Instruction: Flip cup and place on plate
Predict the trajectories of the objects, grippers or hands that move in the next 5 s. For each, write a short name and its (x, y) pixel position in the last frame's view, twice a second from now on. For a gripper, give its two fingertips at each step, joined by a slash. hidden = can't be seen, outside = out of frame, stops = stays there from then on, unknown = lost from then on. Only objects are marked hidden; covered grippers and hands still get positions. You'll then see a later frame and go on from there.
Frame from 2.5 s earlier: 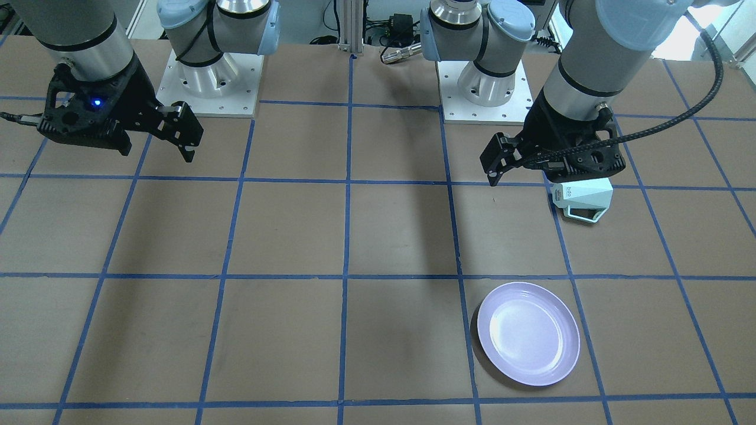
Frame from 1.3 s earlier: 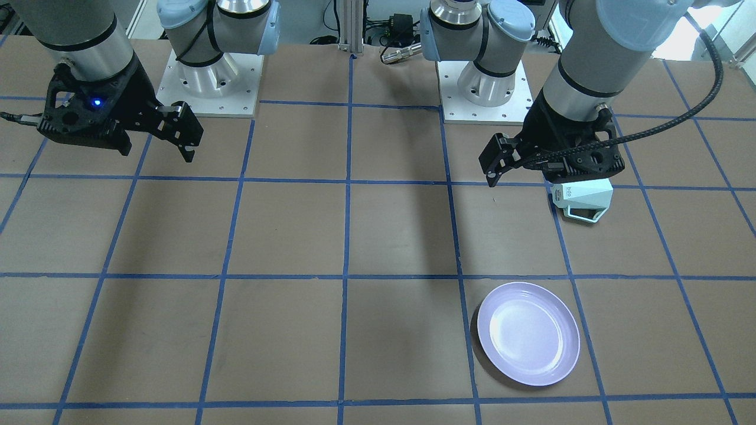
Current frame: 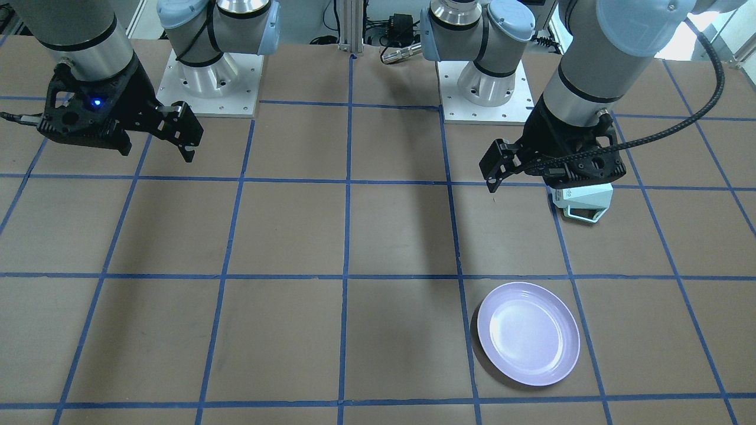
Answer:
robot's left gripper: (542, 182)/(492, 189) (542, 182)/(492, 189) (542, 184)/(492, 190) (542, 183)/(492, 190) (544, 183)/(493, 189) (547, 183)/(496, 189) (571, 183)/(520, 190) (591, 185)/(540, 190) (626, 184)/(576, 189) (686, 180)/(640, 182) (697, 183)/(658, 178)

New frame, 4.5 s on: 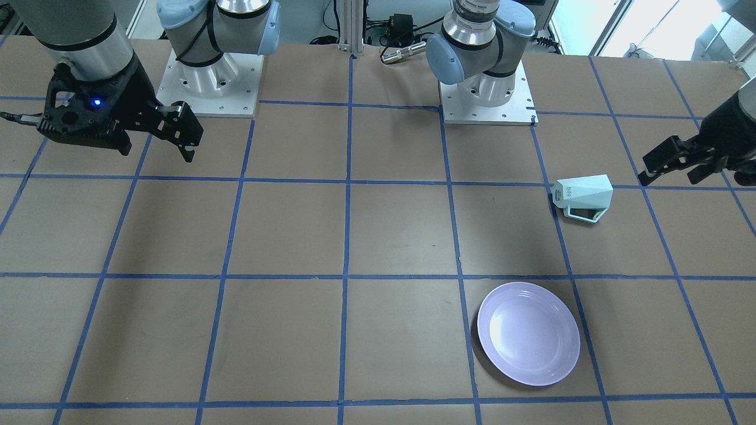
mint green faceted cup: (582, 196) (582, 196) (582, 196) (582, 196) (582, 196) (582, 196) (582, 196) (582, 196) (579, 197) (597, 197) (623, 208)
robot's left gripper: (686, 180)/(640, 182) (697, 183)/(658, 178) (672, 188)/(641, 181) (647, 189)/(621, 180) (630, 191)/(607, 183) (616, 197)/(596, 188) (605, 194)/(586, 185) (595, 193)/(580, 186) (588, 193)/(582, 191) (605, 194)/(601, 193) (626, 196)/(624, 196)

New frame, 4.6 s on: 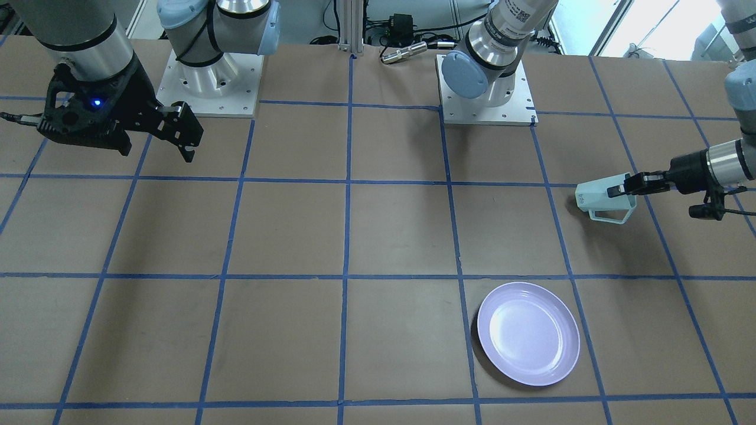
mint green faceted cup: (606, 197) (629, 212) (653, 228) (644, 256) (620, 291) (597, 305) (573, 318) (550, 331) (542, 330) (539, 326) (541, 324)
robot's left gripper: (610, 194)/(608, 194) (636, 198)/(634, 198) (653, 216)/(650, 216) (650, 242)/(645, 242) (607, 275)/(602, 274) (566, 289)/(561, 287) (542, 306)/(537, 305) (536, 314)/(531, 312) (530, 315)/(526, 313) (535, 317)/(515, 308) (549, 317)/(507, 299)

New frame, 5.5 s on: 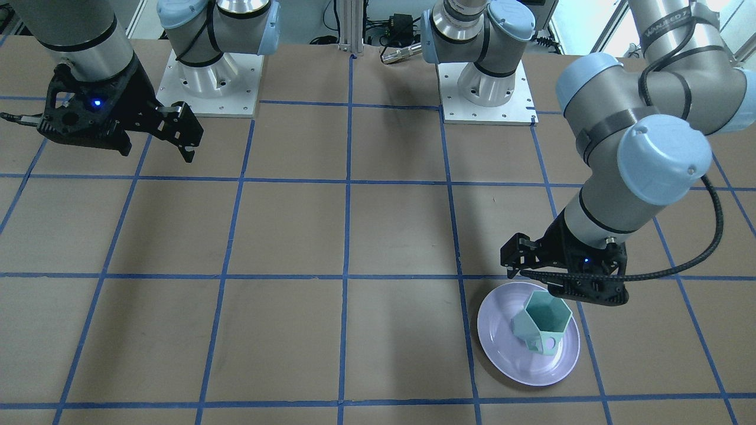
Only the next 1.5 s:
robot's left gripper: (563, 283)/(511, 274) (572, 238)/(516, 237) (569, 204)/(515, 209) (561, 186)/(509, 193)

